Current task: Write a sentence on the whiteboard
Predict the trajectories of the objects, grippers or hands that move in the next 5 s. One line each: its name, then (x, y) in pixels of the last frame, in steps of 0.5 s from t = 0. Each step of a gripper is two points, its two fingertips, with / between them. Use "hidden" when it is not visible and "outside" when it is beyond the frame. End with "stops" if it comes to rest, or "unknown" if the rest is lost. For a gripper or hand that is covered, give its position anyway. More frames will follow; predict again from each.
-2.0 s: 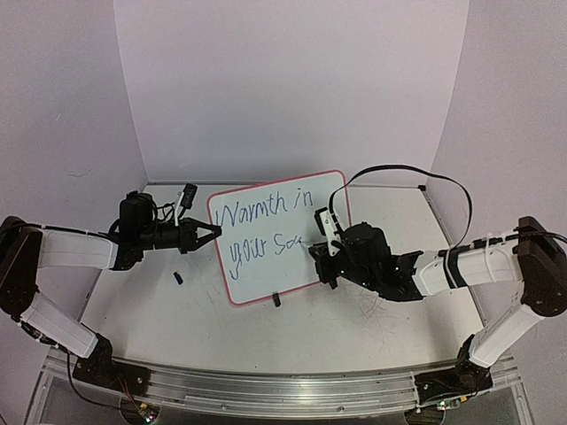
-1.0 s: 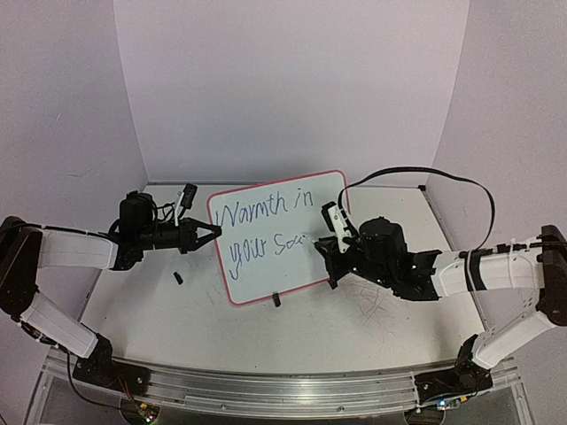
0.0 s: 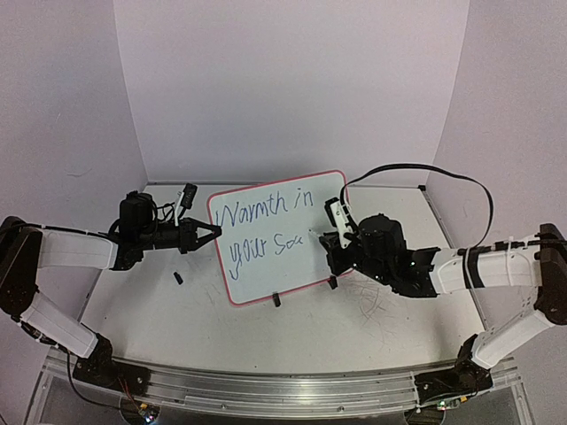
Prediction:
whiteboard marker: (329, 240) (322, 236) (322, 236) (322, 240) (324, 251) (336, 248) (335, 247) (333, 248) (333, 248) (355, 230) (364, 228)
left gripper: (221, 228)/(221, 233) (221, 228)/(221, 233) (221, 228)/(221, 233) (221, 228)/(221, 233) (221, 228)/(221, 233) (221, 228)/(221, 233) (221, 228)/(221, 233) (221, 228)/(221, 233) (221, 228)/(221, 233) (219, 226)/(219, 230) (198, 212)/(198, 217)
right gripper: (319, 239)/(322, 235) (313, 235)/(315, 230) (313, 235)/(315, 230) (313, 240)/(315, 235) (314, 250)/(317, 246) (325, 248)/(328, 244) (324, 246)/(327, 243) (323, 248)/(325, 243) (322, 248)/(324, 243) (346, 228)/(349, 223) (355, 226)/(359, 221)

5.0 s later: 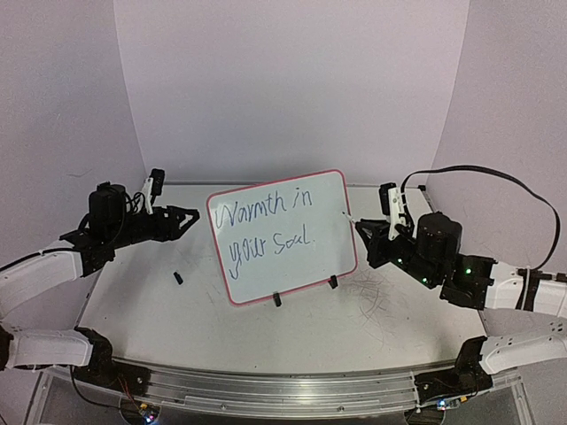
whiteboard marker: (364, 228) (363, 237) (366, 244) (365, 244) (364, 243) (360, 243) (349, 236) (318, 213) (300, 206) (289, 216) (285, 219)
dark marker cap: (178, 278) (178, 278) (178, 278) (174, 280) (174, 280) (167, 263) (176, 240) (237, 221) hidden hidden hidden
left gripper: (198, 212)/(198, 217) (172, 250)/(181, 250) (164, 277)/(182, 269) (169, 282)/(178, 279) (171, 282)/(178, 280) (166, 261)/(170, 263) (176, 237)/(178, 242) (238, 222)/(241, 228) (245, 223)/(247, 229) (248, 226)/(249, 232) (249, 227)/(251, 233)
right gripper: (355, 226)/(359, 221) (356, 235)/(358, 230) (359, 243)/(361, 238) (357, 243)/(361, 237) (356, 243)/(359, 237) (352, 242)/(355, 237) (341, 236)/(344, 231) (307, 214)/(309, 209) (283, 209)/(283, 204) (278, 219)/(278, 213) (275, 222)/(274, 217)

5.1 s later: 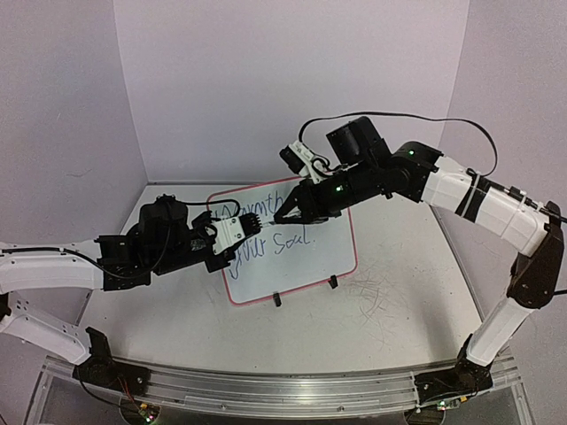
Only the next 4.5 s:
whiteboard marker: (284, 220) (281, 222) (273, 233) (271, 241) (274, 246) (299, 244) hidden hidden (377, 282) (377, 282)
dark marker cap: hidden hidden hidden hidden hidden (276, 246) hidden hidden (377, 267) (377, 267)
left gripper: (249, 227)/(251, 233) (250, 227)/(251, 234) (249, 239)/(251, 245) (249, 245)/(251, 252) (250, 247)/(251, 253) (228, 211)/(260, 238) (207, 188)/(242, 205) (194, 184)/(232, 197) (172, 159)/(213, 168) (139, 120)/(182, 119)
right gripper: (275, 222)/(274, 217) (269, 226)/(268, 220) (258, 238)/(256, 233) (256, 246)/(254, 240) (261, 250)/(259, 244) (305, 251)/(306, 246) (375, 274)/(379, 272) (376, 283)/(381, 282) (406, 246)/(411, 237) (490, 143)/(485, 111)

